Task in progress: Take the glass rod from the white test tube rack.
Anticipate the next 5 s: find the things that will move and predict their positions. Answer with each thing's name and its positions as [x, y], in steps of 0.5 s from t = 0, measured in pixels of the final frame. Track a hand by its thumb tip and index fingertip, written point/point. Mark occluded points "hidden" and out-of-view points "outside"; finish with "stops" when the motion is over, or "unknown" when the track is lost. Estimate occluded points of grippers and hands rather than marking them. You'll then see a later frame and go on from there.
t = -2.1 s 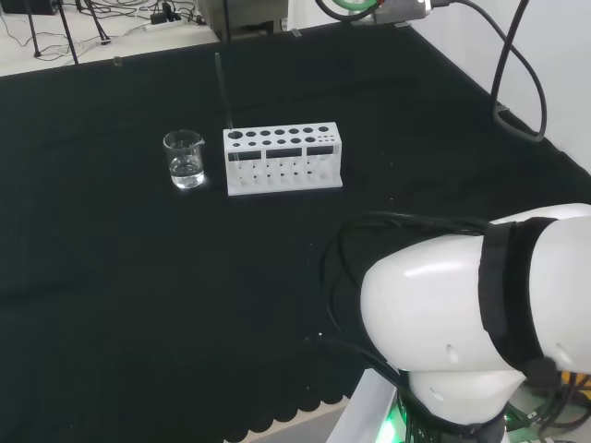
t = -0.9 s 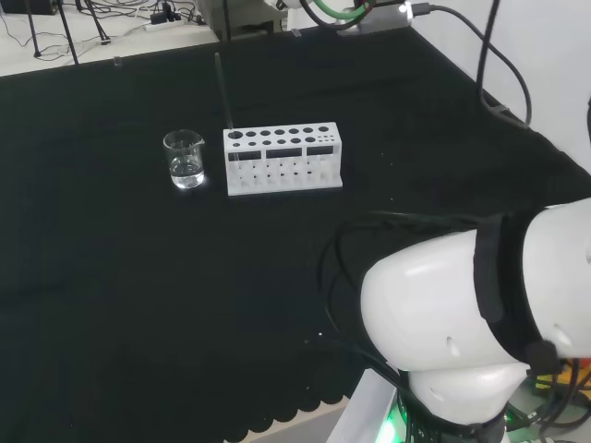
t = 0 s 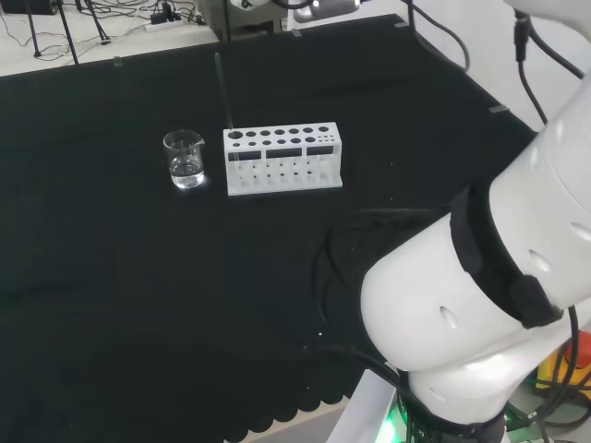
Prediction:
white robot hand: [247, 7]/[235, 3] outside outside [209, 7]/[193, 11] [209, 16]/[195, 19] [209, 25]/[197, 27] [212, 35]/[200, 36] [214, 42]/[204, 44] [216, 52]/[206, 54] [219, 66]/[209, 68] [222, 75]/[212, 77]

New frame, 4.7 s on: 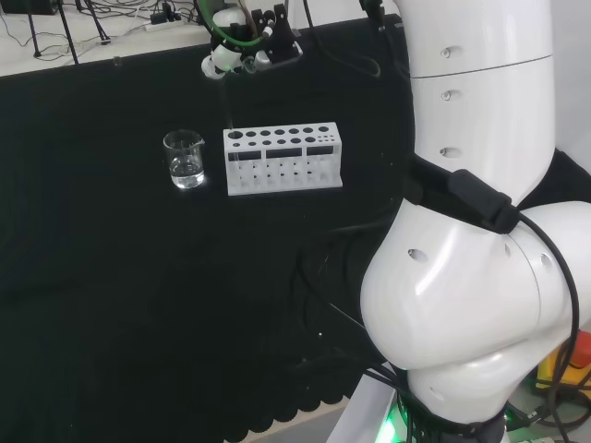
glass rod: [229, 120] [228, 120] [228, 120] [228, 120] [228, 120] [228, 120] [228, 120] [229, 120] [230, 119] [228, 103] [224, 70]
white robot hand: [220, 71]/[210, 74] [224, 77]/[213, 78] [224, 78]/[214, 79] [217, 78]/[207, 80] [219, 79]/[209, 81] [224, 79]/[214, 82] [227, 78]/[217, 82] [226, 78]/[216, 81] [223, 78]/[214, 81] [223, 65]/[213, 68] [224, 35]/[213, 39]

